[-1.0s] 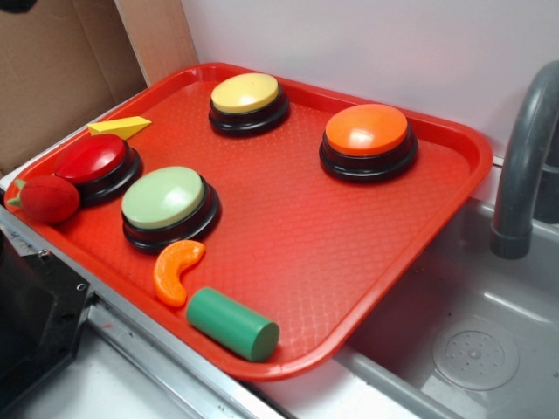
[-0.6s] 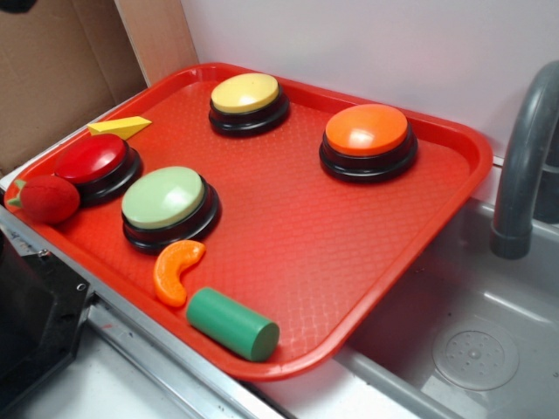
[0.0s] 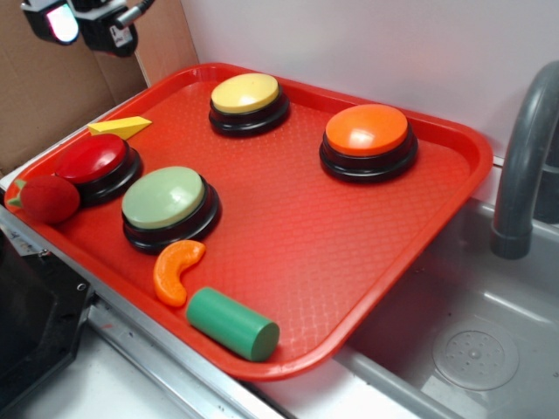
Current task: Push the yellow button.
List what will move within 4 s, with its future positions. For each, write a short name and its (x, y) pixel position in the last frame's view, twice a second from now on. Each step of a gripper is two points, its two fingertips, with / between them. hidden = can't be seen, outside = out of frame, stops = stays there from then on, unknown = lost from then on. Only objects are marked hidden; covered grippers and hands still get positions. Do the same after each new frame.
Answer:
robot's right gripper: (84, 46)/(130, 56) (85, 48)/(131, 58) (181, 38)/(223, 64) (212, 71)/(248, 95) (228, 82)/(264, 102) (192, 55)/(231, 76) (157, 52)/(197, 66) (146, 46)/(188, 58) (145, 41)/(186, 52)

